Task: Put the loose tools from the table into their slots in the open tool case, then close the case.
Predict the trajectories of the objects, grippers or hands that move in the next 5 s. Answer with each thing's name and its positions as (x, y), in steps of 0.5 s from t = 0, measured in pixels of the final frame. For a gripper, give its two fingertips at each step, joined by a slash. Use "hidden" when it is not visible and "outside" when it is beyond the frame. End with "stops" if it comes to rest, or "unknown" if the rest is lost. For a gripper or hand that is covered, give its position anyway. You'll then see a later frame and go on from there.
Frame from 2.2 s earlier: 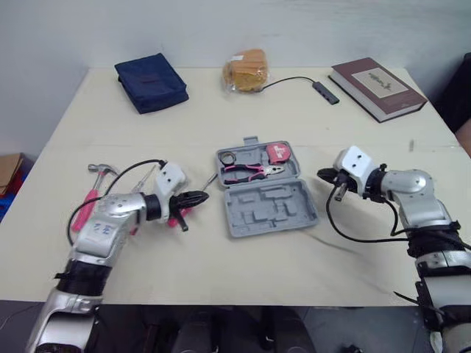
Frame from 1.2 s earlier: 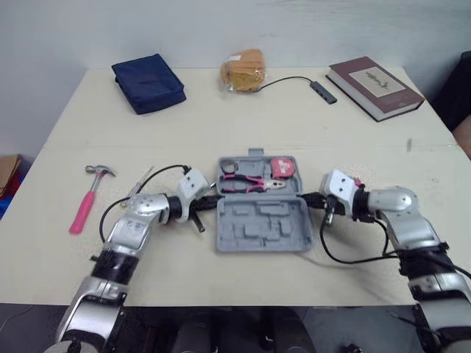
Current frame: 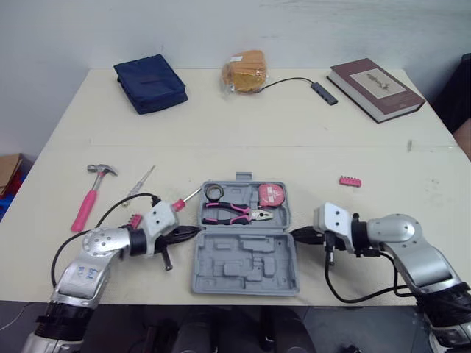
clear tester screwdriver: (138, 186) (138, 186) (138, 186) (138, 186) (140, 185) (151, 179) (175, 182) (205, 208) (235, 233) (242, 236) (242, 233)
pink-handled hammer: (91, 197) (91, 197) (91, 197) (91, 197) (93, 196) (95, 195) (96, 194) (98, 193) stops
pink-handled screwdriver: (177, 207) (177, 207) (177, 207) (177, 207) (179, 206) (180, 205) (181, 205) (183, 204) (185, 204) stops
pink bit holder: (350, 181) (352, 182) (352, 182) (352, 182) (353, 183) (355, 184) (355, 184) (357, 185) stops
left gripper: (200, 229)/(199, 231) (75, 192)/(104, 214) (57, 203)/(68, 213) (69, 198)/(81, 205) (117, 183)/(135, 194) (142, 185)/(146, 189) (163, 188)/(167, 193) (191, 210)/(194, 215) (220, 232)/(221, 237) (228, 231)/(229, 240) (232, 224)/(234, 238)
right gripper: (289, 232)/(290, 235) (400, 196)/(380, 227) (410, 181)/(385, 210) (374, 171)/(352, 203) (307, 172)/(294, 211) (306, 185)/(293, 226) (311, 200)/(300, 242) (314, 205)/(304, 247) (316, 210)/(307, 252) (315, 212)/(306, 254) (313, 214)/(304, 256)

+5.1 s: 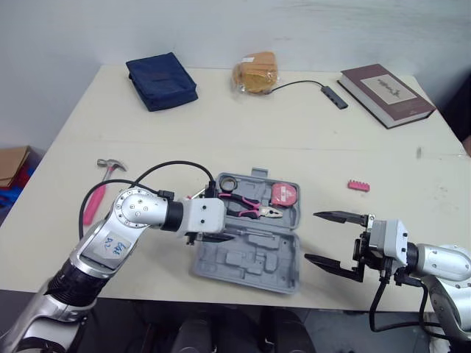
grey tool case: (251, 232) (251, 232) (251, 232) (251, 232) (249, 233) (245, 234) (238, 234) (238, 234) (239, 234) (242, 234) (243, 235)
clear tester screwdriver: (242, 232) (242, 232) (242, 232) (242, 234) (240, 234) (236, 234) (230, 235) (230, 235) (231, 235) (233, 235) (235, 235)
pink-handled hammer: (99, 191) (99, 191) (99, 191) (101, 194) (99, 196) (93, 199) (82, 204) (82, 204) (85, 202) (88, 199) (89, 199)
pink-handled screwdriver: (188, 201) (188, 201) (188, 201) (189, 203) (187, 204) (181, 206) (173, 209) (173, 209) (175, 208) stops
pink bit holder: hidden hidden (141, 221) (142, 223) (140, 224) (134, 226) (126, 230) (126, 230) (128, 228) (130, 227) (132, 226)
pink bit holder: (359, 186) (359, 186) (359, 186) (356, 188) (354, 187) (350, 185) (341, 182) (342, 182) (345, 182) (348, 183) (350, 184)
left gripper: (233, 223)/(235, 238) (239, 225)/(239, 235) (244, 227)/(243, 232) (246, 229)/(246, 232) (144, 210)/(162, 223) (50, 207)/(73, 222) (7, 237)/(8, 240) (64, 215)/(96, 230) (104, 222)/(133, 235) (90, 215)/(121, 224) (60, 204)/(90, 208)
right gripper: (313, 214)/(304, 256) (313, 213)/(303, 254) (313, 212)/(303, 253) (315, 214)/(304, 253) (387, 204)/(365, 239) (449, 198)/(420, 227) (470, 201)/(442, 225) (368, 181)/(346, 214) (311, 180)/(297, 222) (295, 188)/(285, 232) (291, 189)/(282, 234)

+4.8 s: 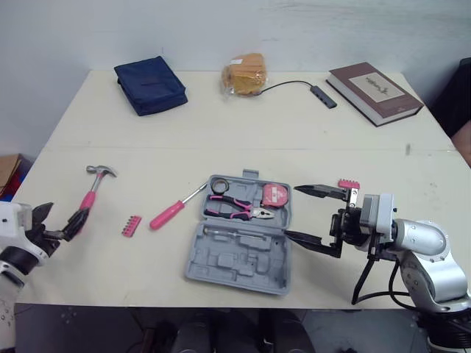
pink-handled hammer: (89, 199) (89, 199) (100, 189) (162, 165) (237, 236) (244, 250) stops
pink-handled screwdriver: (177, 206) (177, 206) (177, 206) (177, 206) (178, 205) (183, 203) (185, 201) stops
pink bit holder: (132, 226) (132, 226) (131, 226) (130, 227) (130, 227) hidden hidden hidden (138, 221) (140, 223) (143, 224)
left gripper: (54, 203)/(89, 208) (69, 205)/(90, 208) (92, 197)/(101, 200) (149, 172)/(157, 184) (222, 228)/(222, 243) (232, 241)/(231, 255) (238, 236)/(237, 247) (250, 235)/(249, 239) (252, 238)/(251, 242) (256, 244)/(255, 248) (251, 235)/(250, 244)
right gripper: (294, 188)/(284, 232) (287, 191)/(280, 237) (284, 196)/(279, 243) (298, 205)/(293, 250) (317, 214)/(312, 258) (315, 217)/(307, 261) (313, 216)/(305, 259) (310, 214)/(302, 258) (309, 214)/(302, 258) (309, 212)/(301, 256) (326, 209)/(316, 251)

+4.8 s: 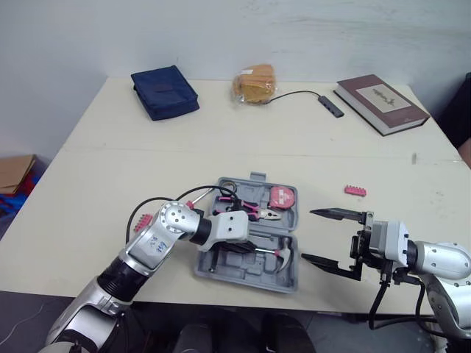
grey tool case: (250, 235) (248, 234) (245, 234) (241, 234) (237, 233) (242, 234) stops
clear tester screwdriver: (242, 234) (240, 234) (237, 234) (233, 235) (229, 234) (234, 234) stops
pink-handled hammer: (247, 249) (245, 248) (243, 248) (239, 249) (236, 248) (240, 248) stops
pink-handled screwdriver: (189, 204) (185, 204) (181, 206) (176, 208) (171, 209) (177, 206) (177, 206) (177, 206) (177, 206) (177, 206) (181, 204)
pink bit holder: (143, 224) hidden hidden (129, 229) (125, 231) (131, 227) (131, 227) (134, 227) (166, 237) (192, 252) (206, 258)
pink bit holder: (355, 190) (355, 188) (351, 185) (346, 183) (341, 181) (349, 184) (349, 184) (349, 184) (349, 184) (349, 184) (353, 185)
left gripper: (257, 246)/(255, 249) (243, 220)/(243, 235) (130, 226)/(130, 235) (44, 227)/(52, 232) (70, 213)/(105, 227) (102, 226)/(133, 237) (122, 221)/(147, 230) (133, 224)/(141, 229) (167, 230)/(170, 242) (193, 246)/(193, 259) (206, 255)/(207, 264)
right gripper: (309, 211)/(301, 255) (352, 205)/(338, 244) (418, 218)/(406, 249) (453, 219)/(441, 246) (369, 184)/(345, 215) (310, 181)/(295, 222) (297, 181)/(285, 222) (301, 179)/(287, 220) (310, 196)/(298, 237) (317, 211)/(306, 252) (319, 217)/(308, 260)

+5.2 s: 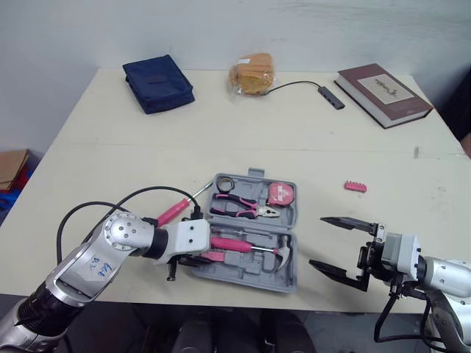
pink-handled screwdriver: (184, 203) (183, 204) (183, 204) (183, 204) (183, 204) (182, 204) (179, 205) (175, 206) stops
pink bit holder: (355, 186) (352, 185) (352, 185) (352, 185) (352, 185) (351, 185) (348, 183) (344, 182) stops
left gripper: (211, 253)/(212, 262) (222, 225)/(216, 263) (216, 239)/(213, 258) (211, 246)/(210, 252) (183, 220)/(189, 238) (82, 195)/(109, 216) (119, 190)/(141, 218) (156, 185)/(173, 219) (185, 181)/(197, 221) (184, 185)/(195, 227) (184, 188)/(195, 230)
right gripper: (320, 218)/(309, 261) (320, 218)/(308, 259) (320, 216)/(308, 257) (326, 214)/(312, 254) (372, 215)/(349, 247) (454, 232)/(417, 249) (416, 210)/(387, 229) (378, 188)/(357, 209) (346, 170)/(332, 193) (341, 173)/(326, 192) (342, 175)/(329, 191)

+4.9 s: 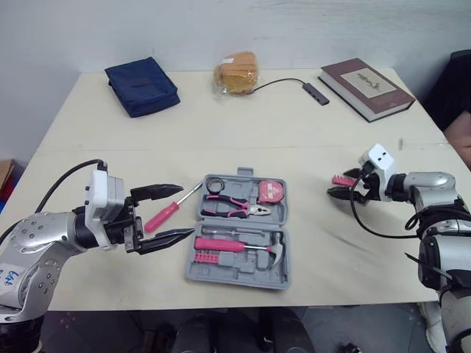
pink bit holder: (343, 180) (338, 184) (347, 185) (335, 218) (337, 229) (336, 228) (336, 227) (324, 231) (274, 247) (255, 260) (254, 260)
left gripper: (183, 188)/(195, 230) (185, 186)/(195, 230) (206, 189)/(213, 235) (217, 191)/(221, 236) (218, 193)/(223, 238) (220, 195)/(224, 240) (218, 202)/(219, 248) (215, 210)/(211, 258) (208, 217)/(203, 268) (196, 223)/(193, 270) (193, 224)/(190, 271)
right gripper: (343, 174)/(327, 191) (341, 182)/(336, 189) (350, 182)/(344, 190) (338, 215)/(331, 225) (353, 218)/(337, 243) (348, 218)/(332, 240) (343, 221)/(331, 235) (326, 226)/(320, 236) (273, 239)/(272, 255) (256, 251)/(254, 267) (255, 251)/(252, 266)

